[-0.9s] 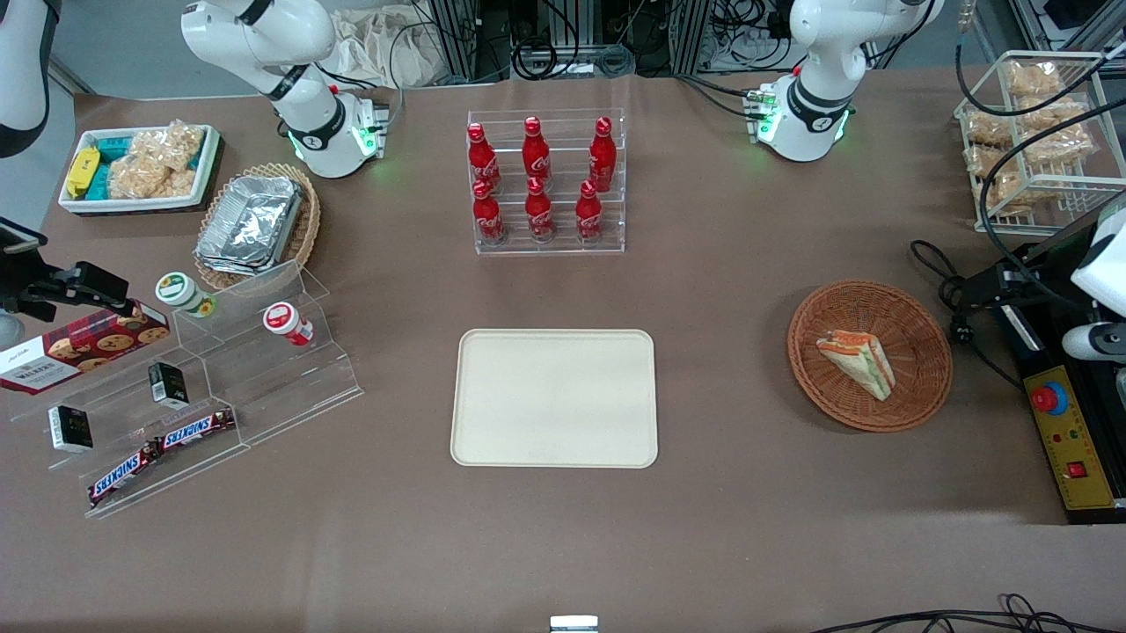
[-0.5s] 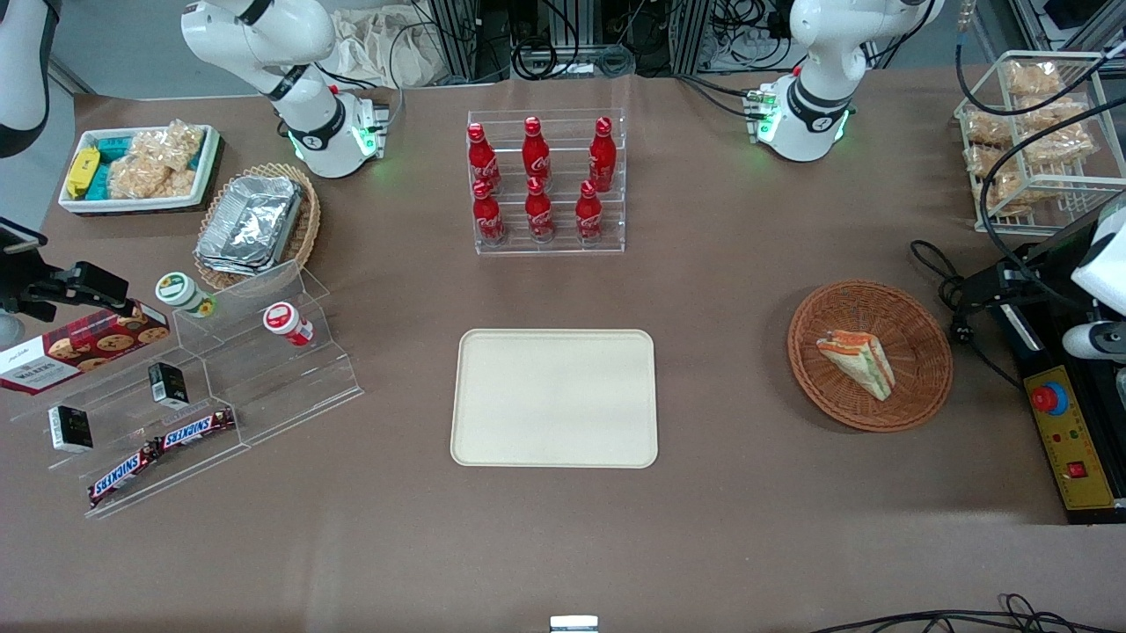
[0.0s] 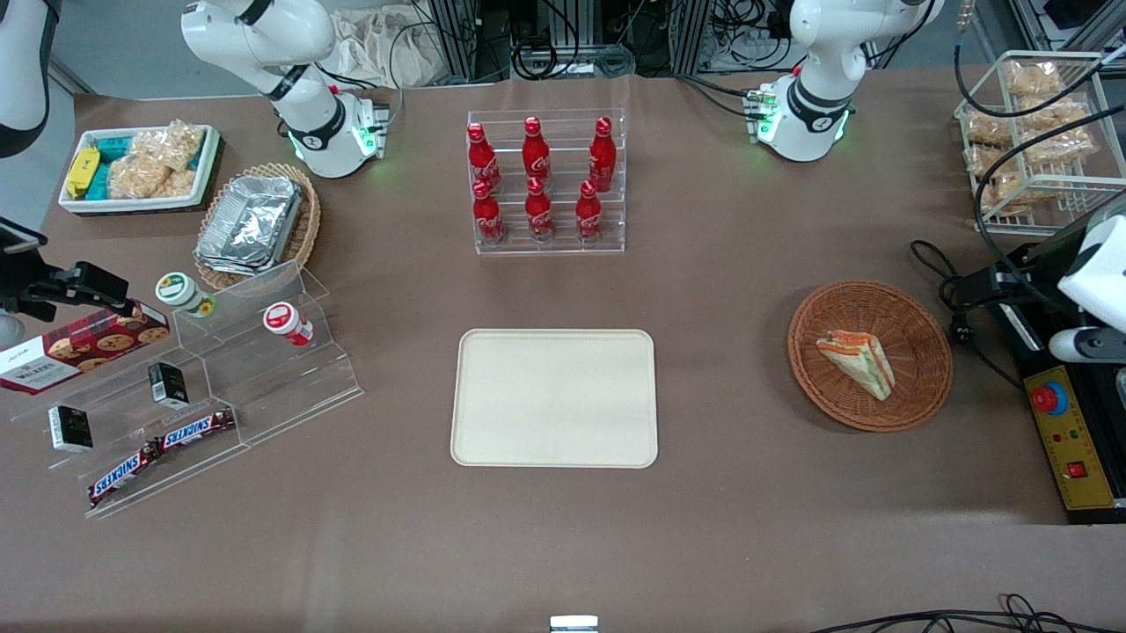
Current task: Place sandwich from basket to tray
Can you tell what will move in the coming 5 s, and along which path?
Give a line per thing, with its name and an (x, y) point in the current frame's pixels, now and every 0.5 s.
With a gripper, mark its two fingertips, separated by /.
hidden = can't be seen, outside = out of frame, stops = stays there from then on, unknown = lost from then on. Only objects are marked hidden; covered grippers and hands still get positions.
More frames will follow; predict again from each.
wrapped triangular sandwich: (857, 360) (857, 360) (857, 360) (857, 360) (856, 362) (883, 344) (922, 322) (781, 345) (665, 371) (653, 384) (640, 397)
gripper: (961, 317)/(1038, 316) (935, 325)/(1001, 320) (901, 350)/(955, 339) (870, 380)/(910, 357) (855, 384)/(883, 363) (877, 363)/(889, 354) (929, 335)/(938, 330) (775, 348)/(785, 347) (651, 364)/(660, 366) (627, 391)/(635, 392) (622, 406)/(640, 409)

